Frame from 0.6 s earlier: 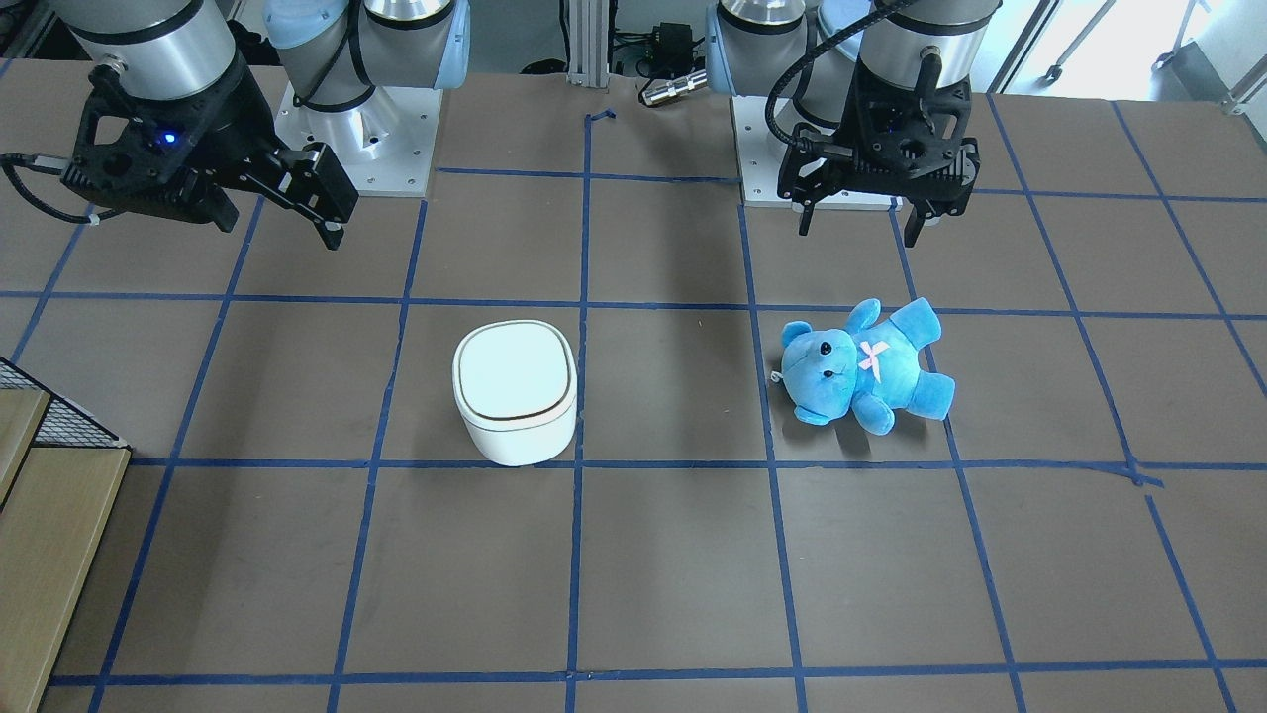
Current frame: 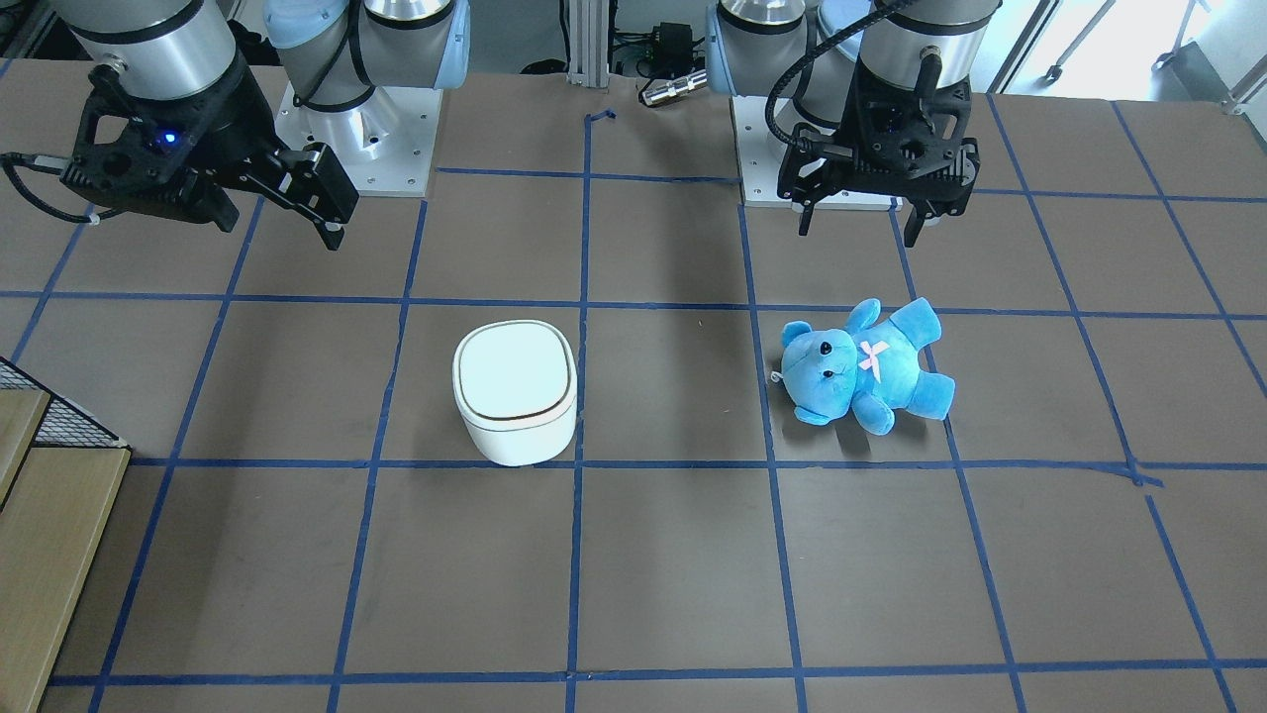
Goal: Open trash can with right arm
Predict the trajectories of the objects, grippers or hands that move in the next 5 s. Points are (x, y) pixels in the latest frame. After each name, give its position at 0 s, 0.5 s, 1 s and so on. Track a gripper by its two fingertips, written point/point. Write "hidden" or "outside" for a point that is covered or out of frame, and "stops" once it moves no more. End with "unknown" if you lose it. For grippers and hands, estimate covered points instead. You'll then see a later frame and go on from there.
robot's right gripper: (332, 241)/(235, 222) (333, 241)/(236, 222) (332, 242)/(235, 224) (329, 244)/(248, 229) (327, 246)/(248, 231) (326, 246)/(257, 233) (313, 250)/(303, 248) (349, 285)/(349, 285) (404, 339)/(404, 339) (442, 357)/(442, 357) (453, 370)/(453, 370)

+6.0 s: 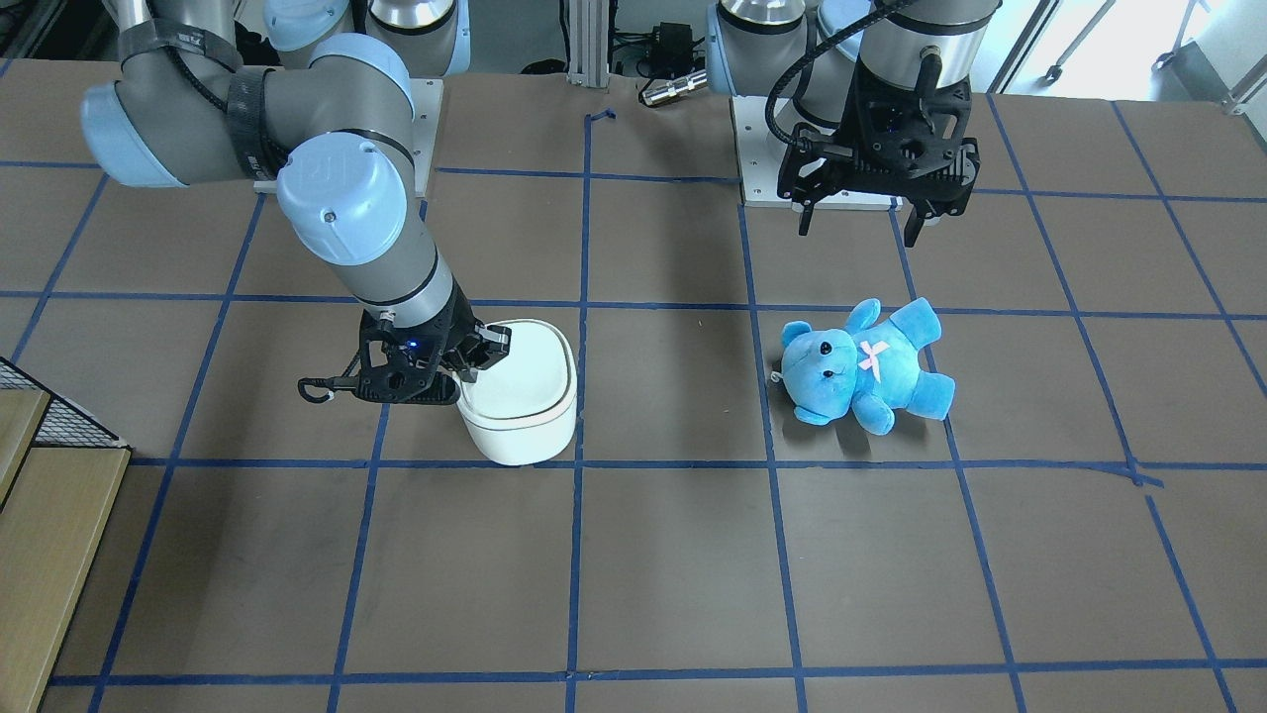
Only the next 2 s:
robot's right gripper: (466, 373)/(466, 373) (456, 371)/(454, 371) (442, 348)/(365, 340) (382, 293)/(288, 279) (356, 244)/(261, 229)

